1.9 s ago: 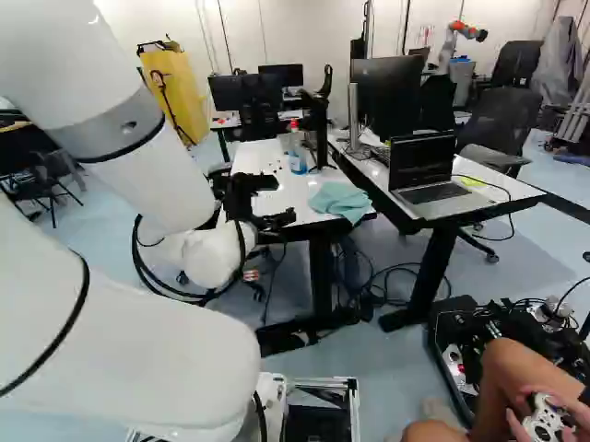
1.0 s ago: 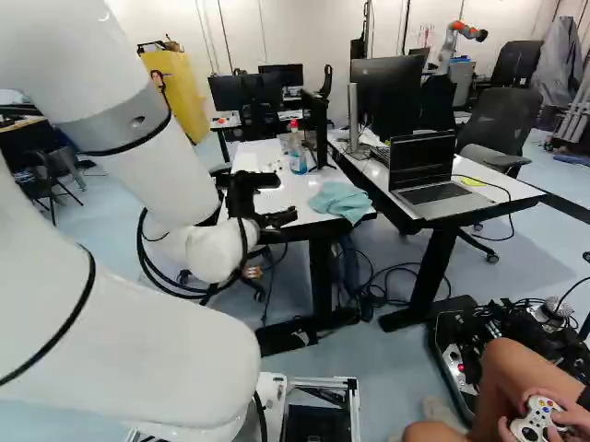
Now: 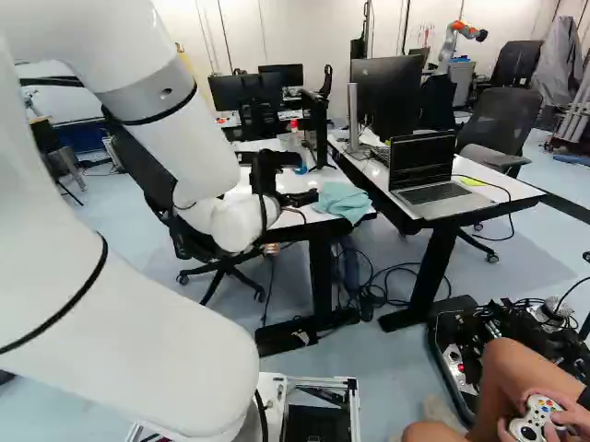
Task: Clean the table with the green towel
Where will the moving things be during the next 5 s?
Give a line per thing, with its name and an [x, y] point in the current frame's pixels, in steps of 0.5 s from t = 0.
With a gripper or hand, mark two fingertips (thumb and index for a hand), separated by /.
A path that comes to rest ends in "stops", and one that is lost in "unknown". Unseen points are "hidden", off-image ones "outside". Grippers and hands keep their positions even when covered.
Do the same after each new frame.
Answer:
human hand on the right: [551, 416]/[525, 392] [551, 417]/[525, 392] [550, 417]/[525, 391] [550, 418]/[525, 391] [550, 418]/[525, 391] [550, 413]/[526, 391] [550, 407]/[527, 391] [548, 403]/[526, 392] [550, 413]/[528, 392] stops
robot's right gripper: [277, 191]/[316, 193] [290, 182]/[328, 185] [303, 182]/[340, 186] [314, 184]/[350, 189] [322, 188]/[357, 193] [326, 194]/[360, 200] [327, 193]/[361, 199] [335, 195]/[354, 199] [343, 196]/[346, 197] [342, 187]/[345, 188] [333, 186]/[337, 187]

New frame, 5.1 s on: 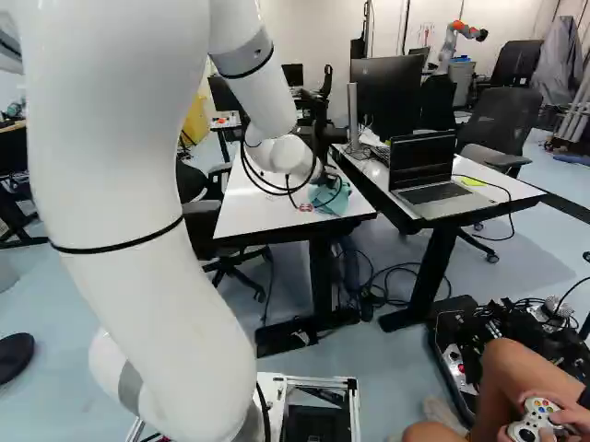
green towel: [330, 198] [321, 200] [310, 198] [303, 195] [296, 191] [295, 190] [294, 194] stops
robot's right gripper: [332, 187]/[335, 187] [321, 188]/[325, 188] [311, 186]/[315, 187] [303, 183]/[307, 183] [296, 180]/[299, 180] [295, 180]/[299, 180] [294, 186]/[297, 186] [294, 188]/[297, 188] [294, 189]/[297, 189] [293, 192]/[296, 193] [293, 194]/[296, 194]

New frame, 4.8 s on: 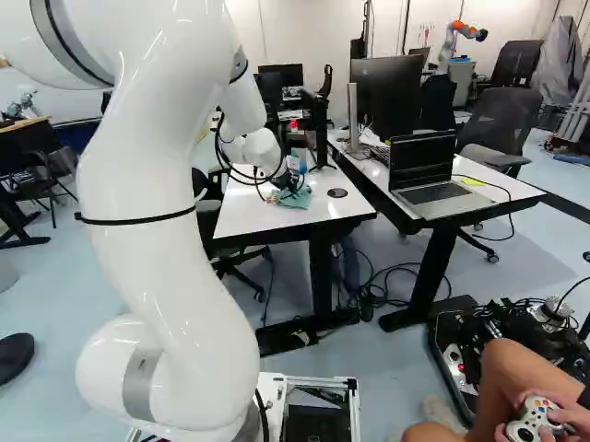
green towel: [293, 195] [290, 194] [284, 193] [273, 193] [267, 197] [272, 202] [280, 202] [285, 197] [279, 192] [269, 192] [265, 197]
human hand on the right: [549, 415]/[525, 393] [548, 407]/[525, 392] [548, 402]/[525, 391] [547, 401]/[525, 391] [545, 401]/[525, 391] [546, 403]/[524, 392] [548, 406]/[524, 393] [547, 405]/[524, 392] [547, 403]/[524, 391] [546, 401]/[524, 391] [546, 407]/[524, 393]
robot's right gripper: [293, 194]/[296, 194] [292, 194]/[296, 194] [284, 191]/[287, 191] [272, 191]/[275, 191] [266, 196]/[269, 196] [272, 201]/[276, 201] [284, 200]/[288, 200] [288, 194]/[291, 194] [281, 190]/[284, 190] [269, 191]/[272, 191] [263, 196]/[267, 196]

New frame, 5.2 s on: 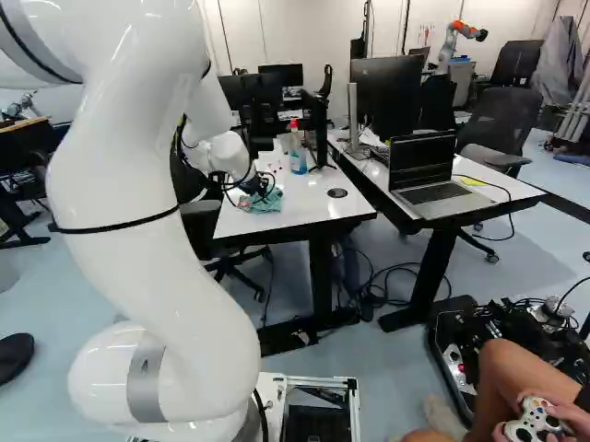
green towel: [263, 200] [263, 201] [269, 200] [280, 198] [291, 194] [301, 191] [315, 190] [329, 189] [339, 190] [348, 193] [348, 203]
silver game controller: [533, 422] [527, 432] [524, 438] [527, 434] [532, 424] [537, 417] [539, 415] [544, 413] [543, 415] [541, 418] [533, 426]
human hand on the left: [501, 424]/[518, 399] [494, 440]/[508, 420] outside outside [497, 429]/[515, 407] [503, 419]/[524, 396] [504, 417]/[523, 397] [505, 414]/[526, 392] [506, 415]/[524, 395] [505, 419]/[520, 399] [497, 431]/[512, 407]
human hand on the right: [547, 410]/[524, 393] [537, 430]/[512, 403] [535, 440]/[504, 413] [537, 435]/[508, 405] [546, 423]/[520, 395] [551, 413]/[529, 388] [552, 411]/[530, 387] [556, 393]/[534, 385] [554, 395]/[531, 386] [550, 398]/[527, 389] [538, 406]/[518, 396]
robot's right gripper: [263, 198]/[267, 198] [264, 198]/[267, 199] [271, 192]/[275, 192] [282, 190]/[286, 190] [293, 185]/[297, 186] [305, 182]/[308, 182] [319, 180]/[322, 181] [333, 180]/[337, 181] [348, 182]/[352, 183] [350, 182]/[357, 184] [338, 176]/[368, 185]

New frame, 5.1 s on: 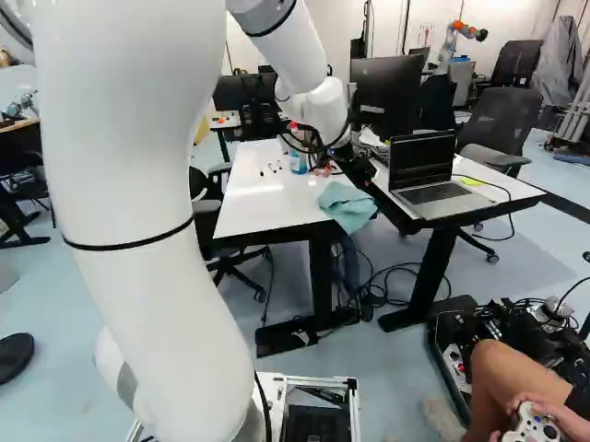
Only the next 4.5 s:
silver game controller: [532, 427] [531, 433] hidden hidden [520, 438] [528, 429] [533, 424] stops
human hand on the right: [536, 407]/[516, 398] [534, 414]/[506, 406] [527, 431]/[497, 419] [523, 440]/[493, 425] [523, 434]/[497, 417] [532, 418]/[509, 402] [536, 411]/[514, 396] [537, 415]/[514, 396] stops
robot's right gripper: [336, 175]/[370, 185] [336, 174]/[371, 185] [333, 175]/[368, 186] [325, 178]/[360, 187] [312, 182]/[348, 190] [293, 190]/[330, 195] [275, 198]/[313, 202] [262, 206]/[301, 207] [254, 210]/[295, 211] [252, 212]/[293, 212]

